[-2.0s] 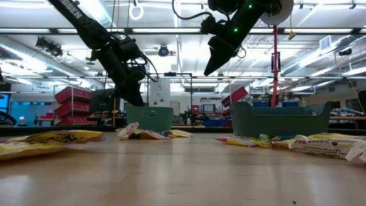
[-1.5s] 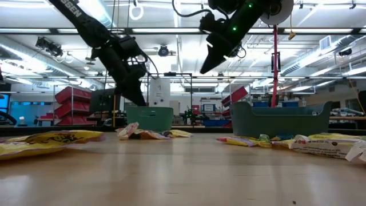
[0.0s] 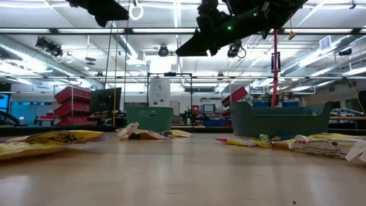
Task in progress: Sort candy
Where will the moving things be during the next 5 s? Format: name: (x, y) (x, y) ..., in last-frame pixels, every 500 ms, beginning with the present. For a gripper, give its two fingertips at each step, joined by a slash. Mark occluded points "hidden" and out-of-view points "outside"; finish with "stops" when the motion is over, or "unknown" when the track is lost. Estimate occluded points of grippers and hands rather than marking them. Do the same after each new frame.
small brown wrapped candy: (166, 134) (166, 134) (166, 134) (166, 134) (166, 134) (166, 134) (168, 134) (165, 123) (161, 107) (145, 84) (142, 80)
robot's left gripper: (128, 19)/(127, 14) (128, 19)/(127, 14) (124, 27)/(123, 24) (122, 31)/(121, 28) (121, 32)/(121, 29) (123, 43)/(122, 41) (123, 50)/(123, 48) (123, 50)/(123, 48) (124, 65)/(123, 63) (129, 69)/(127, 66) (133, 77)/(132, 73)
robot's right gripper: (176, 53)/(178, 54) (165, 56)/(167, 56) (154, 81)/(156, 81) (167, 111)/(169, 111) (165, 129)/(169, 127) (167, 137)/(170, 135) (170, 138)/(171, 137) (170, 130)/(171, 129) (164, 106)/(165, 106) (148, 85)/(149, 85) (145, 81)/(146, 81)

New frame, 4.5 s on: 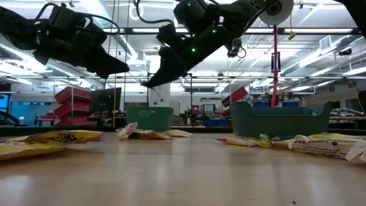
small brown wrapped candy: (145, 84) (142, 80) (142, 80) (142, 80) (141, 78) (142, 75) (148, 71) (150, 84) (145, 97) hidden hidden
robot's left gripper: (129, 69)/(127, 66) (133, 77)/(132, 73) (141, 78)/(138, 73) (143, 75)/(140, 71) (143, 77)/(139, 73) (142, 72)/(142, 72) (145, 64)/(145, 64) (150, 78)/(150, 78) (146, 93)/(146, 93) (146, 112)/(146, 112) (145, 113)/(145, 113)
robot's right gripper: (148, 85)/(149, 85) (145, 81)/(146, 81) (145, 81)/(146, 81) (145, 81)/(146, 81) (144, 79)/(145, 79) (144, 80)/(145, 79) (150, 81)/(153, 80) (179, 83)/(181, 82) (189, 87)/(191, 85) (193, 90)/(195, 88) (191, 89)/(193, 88)

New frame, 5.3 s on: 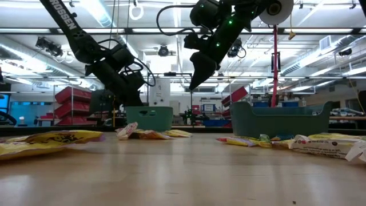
robot's left gripper: (145, 113)/(145, 113) (144, 113)/(146, 112) (150, 106)/(151, 105) (153, 72)/(154, 70) (141, 37)/(141, 33) (127, 20)/(126, 17) (125, 30)/(124, 27) (126, 37)/(125, 34) stops
robot's right gripper: (191, 89)/(192, 88) (190, 88)/(192, 87) (188, 87)/(190, 87) (168, 71)/(169, 70) (159, 102)/(160, 100) (154, 121)/(156, 118) (155, 128)/(156, 126) (154, 125)/(154, 125) (156, 128)/(156, 128) (156, 131)/(156, 131) (156, 136)/(156, 136)

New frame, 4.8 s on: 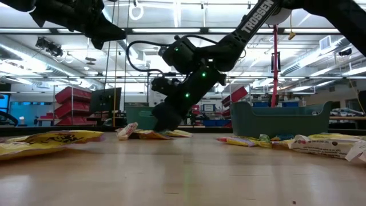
small blue wrapped candy: hidden hidden hidden hidden hidden hidden hidden hidden (149, 108) (141, 73) (139, 60)
robot's left gripper: (125, 37)/(125, 35) (125, 37)/(125, 34) (125, 38)/(125, 35) (125, 38)/(125, 35) (125, 38)/(125, 35) (125, 39)/(124, 36) (125, 39)/(124, 36) (124, 50)/(123, 47) (121, 60)/(119, 57) (123, 62)/(122, 58) (126, 56)/(125, 52)
robot's right gripper: (156, 133)/(156, 133) (157, 132)/(157, 132) (167, 128)/(167, 127) (162, 125)/(162, 122) (163, 135)/(161, 131) (162, 135)/(161, 131) (160, 140)/(160, 138) (160, 135)/(160, 134) (157, 109)/(157, 108) (147, 74)/(148, 73) (142, 55)/(142, 54)

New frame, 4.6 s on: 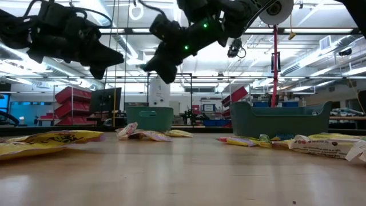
small blue wrapped candy: (140, 66) (139, 59) (139, 51) (138, 48) (138, 48) (139, 54) (142, 65) (145, 77) (150, 91) (154, 102) hidden
robot's left gripper: (124, 60)/(123, 56) (126, 54)/(125, 50) (126, 49)/(125, 45) (131, 53)/(130, 49) (135, 49)/(133, 45) (134, 48)/(134, 47) (134, 42)/(134, 42) (137, 71)/(137, 71) (150, 86)/(150, 86) (146, 106)/(146, 106) (141, 110)/(142, 110)
robot's right gripper: (146, 68)/(146, 67) (141, 54)/(142, 53) (141, 50)/(142, 48) (141, 50)/(142, 48) (141, 50)/(141, 49) (141, 52)/(141, 50) (150, 57)/(152, 52) (171, 62)/(173, 57) (185, 59)/(187, 55) (192, 62)/(194, 59) (190, 61)/(192, 59)

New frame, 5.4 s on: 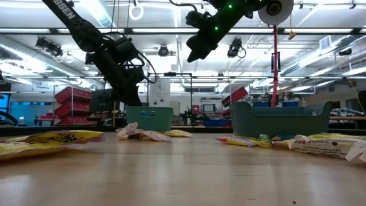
robot's left gripper: (140, 110)/(141, 110) (143, 106)/(145, 105) (148, 66)/(149, 65) (129, 35)/(129, 33) (111, 28)/(111, 26) (109, 32)/(109, 30) (109, 33)/(109, 31) (107, 50)/(107, 49) stops
robot's right gripper: (188, 61)/(191, 60) (184, 61)/(186, 60) (170, 55)/(170, 55) (145, 80)/(146, 79) (139, 98)/(141, 96) (143, 115)/(145, 113) (142, 117)/(144, 116) (146, 127)/(148, 125) (147, 127)/(150, 125) (144, 136)/(148, 134) (147, 138)/(148, 137)

